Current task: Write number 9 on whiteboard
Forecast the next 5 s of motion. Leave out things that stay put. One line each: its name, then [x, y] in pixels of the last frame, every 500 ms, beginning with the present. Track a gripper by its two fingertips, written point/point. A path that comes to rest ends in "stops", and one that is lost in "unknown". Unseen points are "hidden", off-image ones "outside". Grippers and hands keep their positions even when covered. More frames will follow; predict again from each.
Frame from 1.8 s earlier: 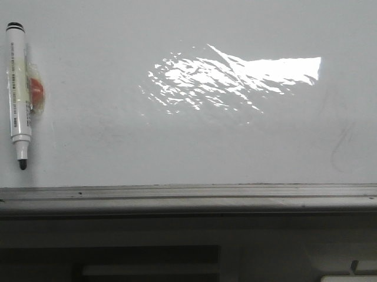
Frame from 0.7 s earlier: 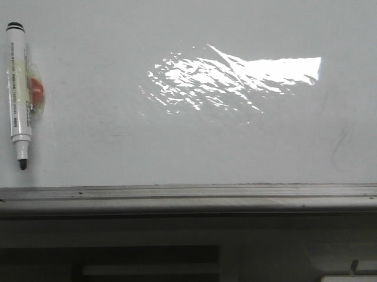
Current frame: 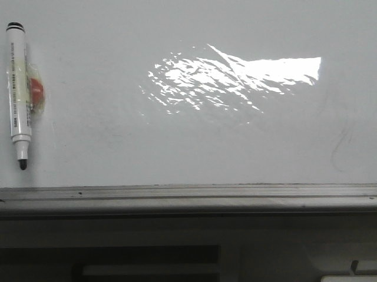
left gripper: outside outside outside outside outside outside outside outside outside [41, 122]/[3, 126] [54, 114]/[17, 118]

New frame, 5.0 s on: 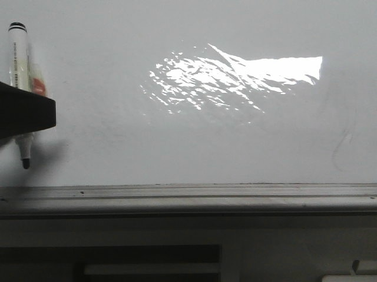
white marker with taped red magnet: [23, 95] [41, 91] [62, 87] [93, 86] [99, 92] [100, 98] [160, 25] [176, 19] [187, 19] [197, 39] [188, 75]
left gripper: [55, 113]/[18, 118] [58, 120]/[30, 119] [67, 128]/[45, 119] [89, 141]/[70, 117] [94, 150]/[77, 118] [96, 158]/[80, 119] [64, 80]/[40, 55] [56, 64]/[30, 42] [52, 61]/[27, 40] [66, 87]/[42, 61] [87, 116]/[63, 85]
right gripper: outside outside outside [139, 46]/[201, 46] [118, 55]/[169, 56] [93, 65]/[132, 69] outside outside [186, 0]/[208, 2] outside [183, 40]/[210, 48]

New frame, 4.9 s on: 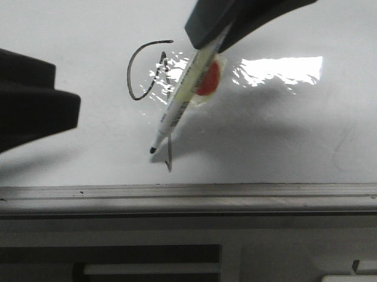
white marker with taped red magnet: [196, 73] [165, 81] [141, 86] [100, 81] [65, 88] [58, 102] [63, 101] [65, 101] stops
left gripper: [79, 111]/[55, 79] [109, 130]/[86, 103] [134, 146]/[111, 122] [105, 127]/[78, 117] [78, 122]/[51, 120] [72, 132]/[46, 130] [81, 121]/[51, 129] outside outside outside outside
right gripper: [192, 39]/[218, 47] [157, 41]/[188, 51] [125, 42]/[168, 56] [103, 40]/[181, 62] [95, 39]/[185, 63] [96, 40]/[186, 64] [101, 45]/[187, 67] [114, 32]/[195, 49] [129, 14]/[206, 27] [141, 0]/[215, 9] outside

